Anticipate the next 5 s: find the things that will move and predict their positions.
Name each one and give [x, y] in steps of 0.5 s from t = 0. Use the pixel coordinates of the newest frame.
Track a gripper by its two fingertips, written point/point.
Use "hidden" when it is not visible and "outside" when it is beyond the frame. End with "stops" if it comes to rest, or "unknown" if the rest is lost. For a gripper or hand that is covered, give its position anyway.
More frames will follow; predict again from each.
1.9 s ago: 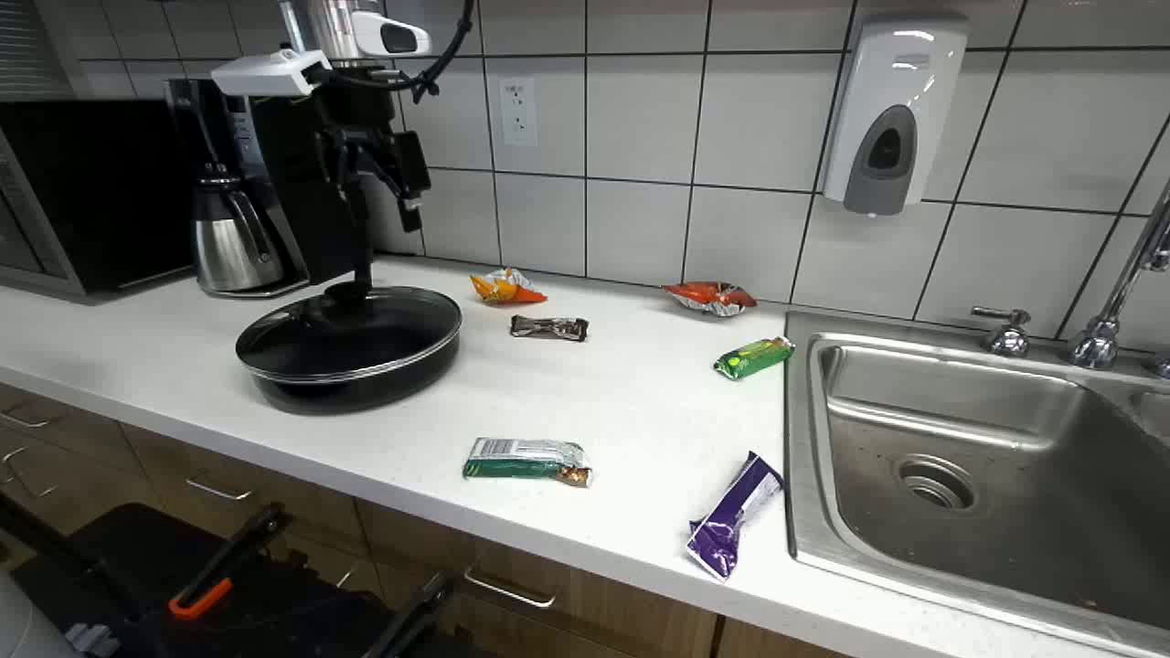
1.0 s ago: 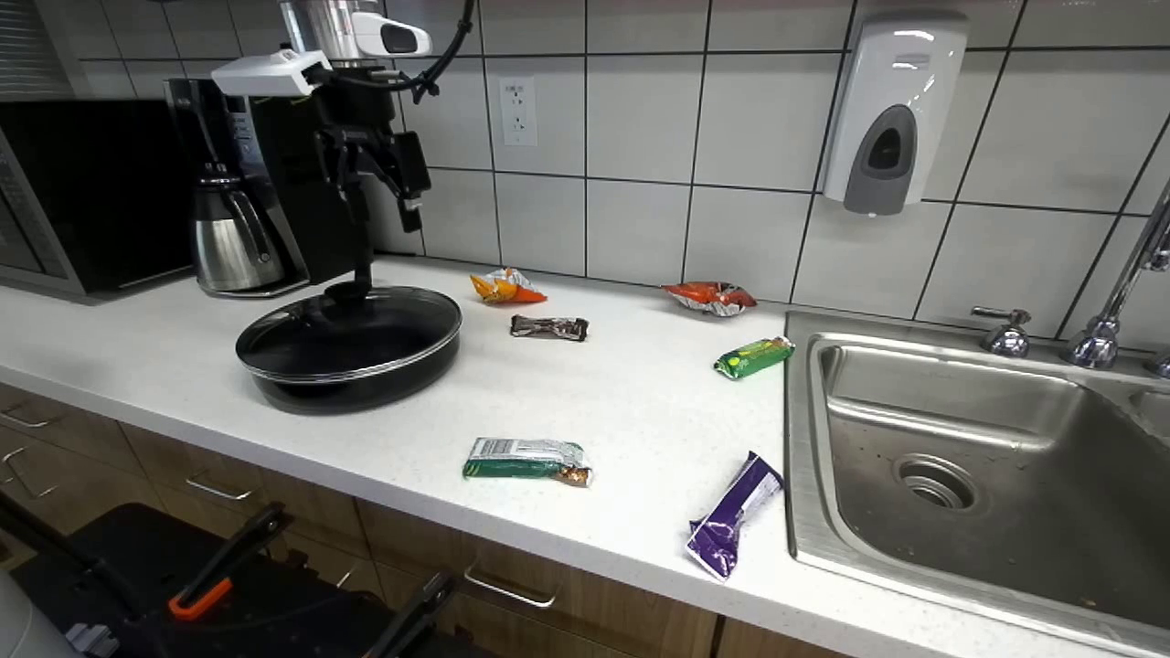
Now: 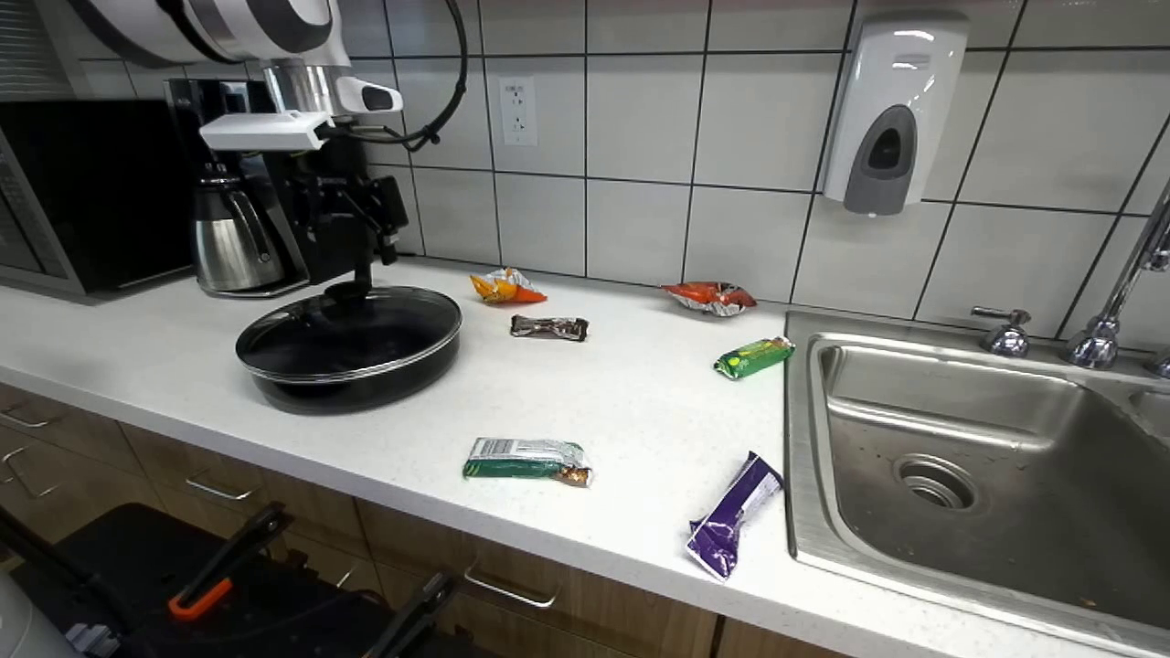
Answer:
glass lid with black knob: [349, 333] [349, 333] [349, 333] [349, 333] [349, 333] [349, 333] [349, 333] [363, 323] [377, 313] [400, 304] [430, 315]
gripper: [388, 263]/[332, 260] [369, 275]/[310, 273] [368, 288]/[308, 287] [374, 290]/[314, 289] [377, 291]/[316, 290] [379, 290]/[316, 291] [379, 294]/[318, 294] [377, 300]/[335, 300] [395, 292]/[354, 291] [424, 266]/[384, 264] [454, 282]/[414, 278]

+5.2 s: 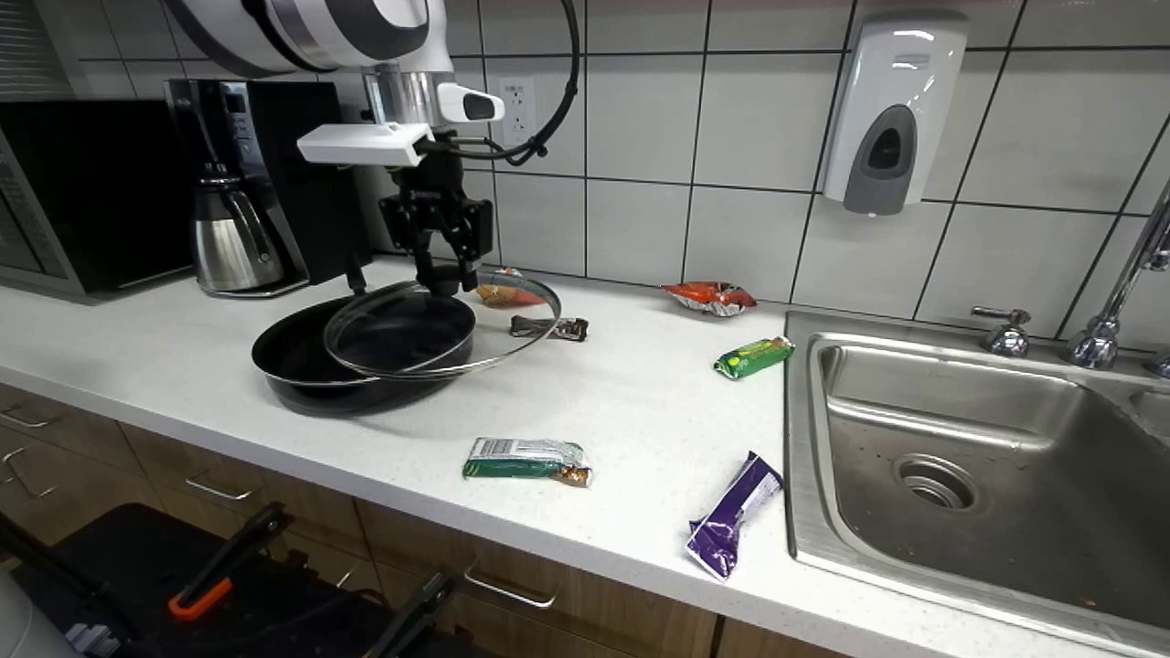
glass lid with black knob: [442, 324] [494, 339] [545, 354] [591, 365] [621, 364] [638, 368] [625, 382] [615, 382] [608, 381] stops
gripper: [469, 290]/[430, 284] [518, 303]/[482, 293] [574, 321]/[539, 307] [614, 328]/[579, 313] [648, 327]/[614, 314] [659, 339]/[626, 327] [644, 353]/[612, 342] [635, 355]/[604, 343] [627, 352]/[597, 341] [638, 343]/[593, 328] [625, 298]/[577, 286]

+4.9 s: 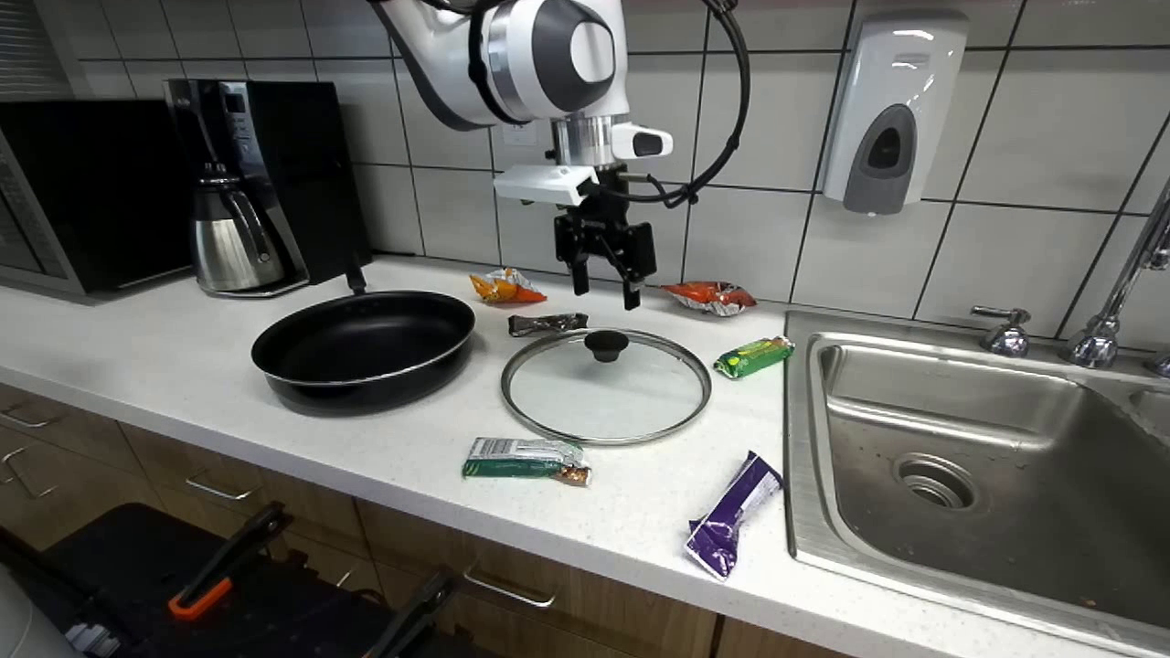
gripper: [629, 307]/[582, 294] [614, 274]/[565, 263] [613, 276]/[564, 265] [606, 284]/[563, 270] [572, 296]/[549, 277] [556, 312]/[548, 292] [543, 316]/[542, 295] [539, 330]/[546, 310] [535, 341]/[544, 321] [539, 335]/[547, 315] [546, 338]/[552, 323]

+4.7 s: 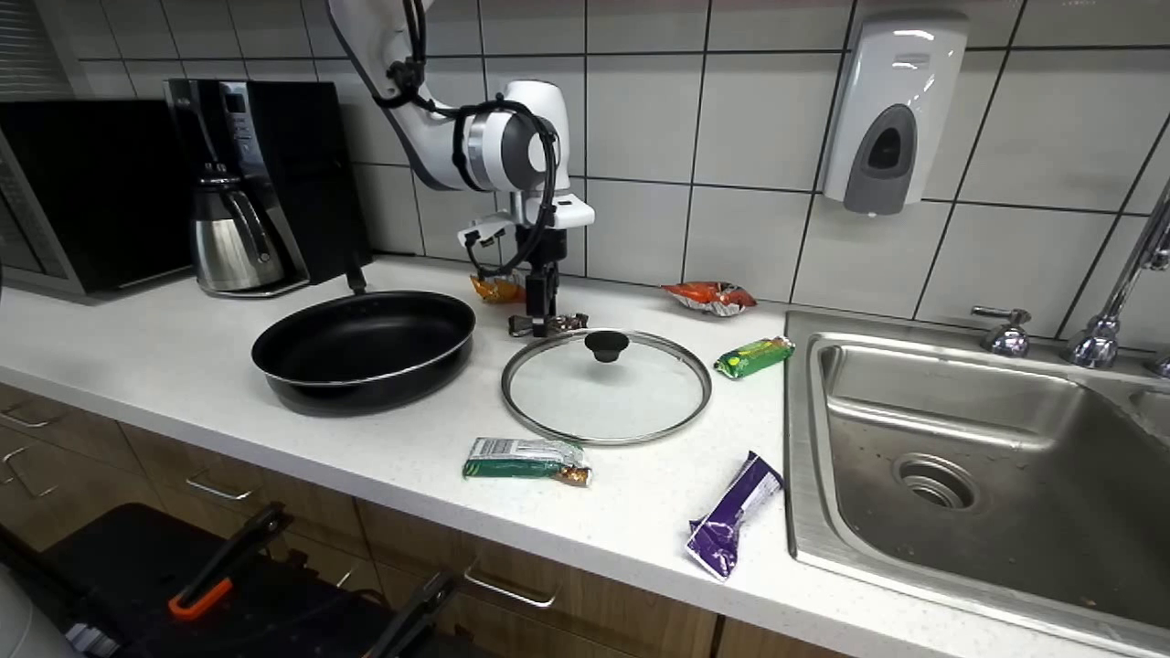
dark brown candy bar: [548, 324] [547, 322] [546, 320] [531, 293] [498, 265] [459, 255] [432, 275] [405, 296] [395, 319] [397, 340] [397, 340]
gripper: [541, 339]/[548, 319] [549, 336]/[553, 327] [550, 334]/[551, 331] [541, 307]/[540, 305] [508, 267]/[506, 265] [464, 265]/[461, 263] [420, 276]/[416, 274] [399, 299]/[395, 297] [398, 328]/[393, 327] [412, 311]/[390, 307] [460, 273]/[426, 269]

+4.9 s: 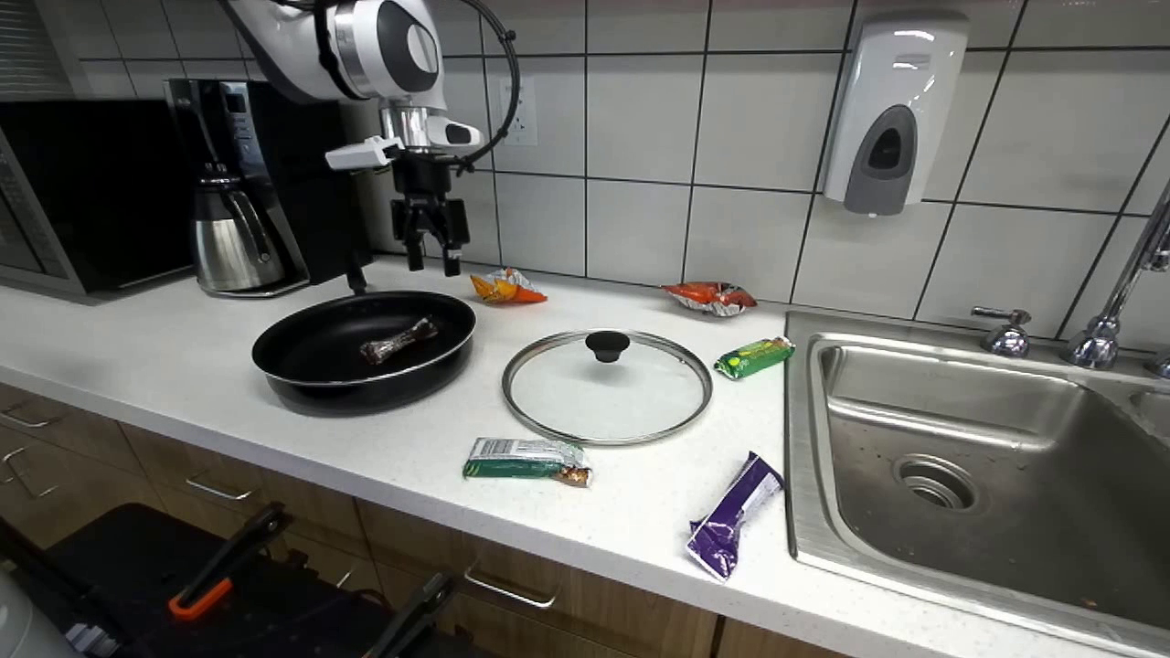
gripper: [452, 276]/[418, 271] [511, 268]/[478, 264] [573, 270]/[539, 263] [638, 289]/[601, 279] [688, 309]/[648, 296] [686, 309]/[647, 295] [686, 309]/[647, 295] [705, 308]/[664, 292] [765, 326]/[718, 304] [786, 336]/[737, 313] [790, 341]/[743, 318]

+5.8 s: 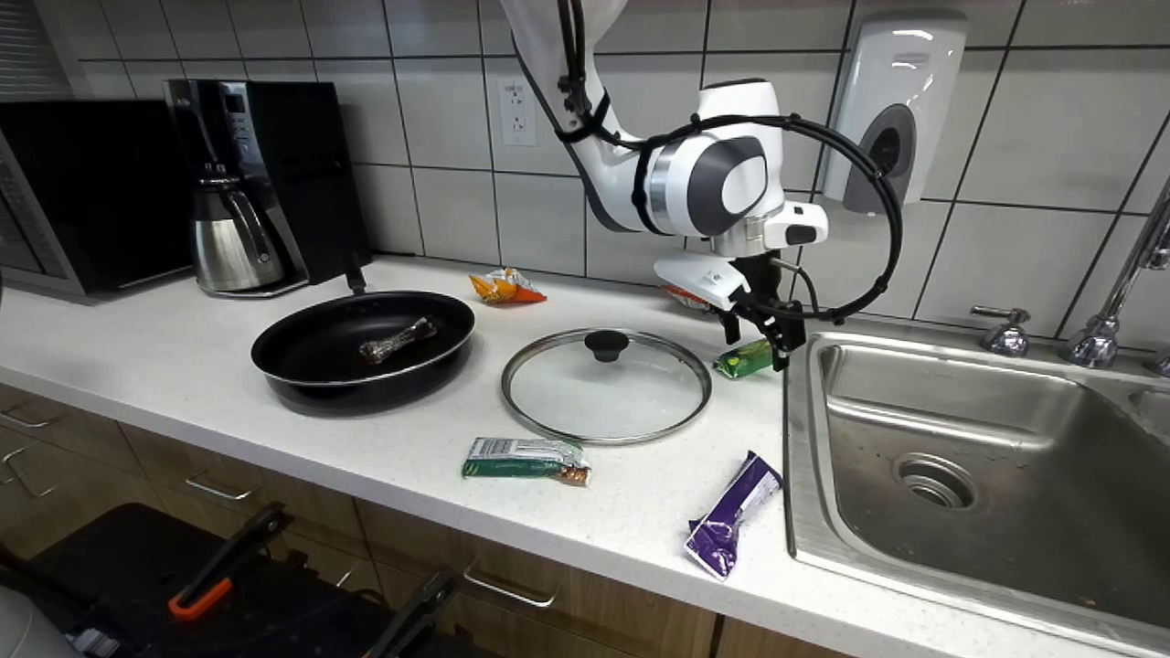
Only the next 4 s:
bright green snack bar: [753, 356] [753, 356] [753, 356] [761, 352] [768, 334] [746, 289] [695, 267] [618, 266] [542, 265]
gripper: [780, 370]/[734, 346] [783, 373]/[737, 349] [773, 367]/[744, 353] [772, 363]/[757, 355] [779, 339]/[762, 332] [759, 290]/[741, 284] [706, 270]/[689, 265] [621, 265]/[604, 261] [554, 267]/[537, 264]

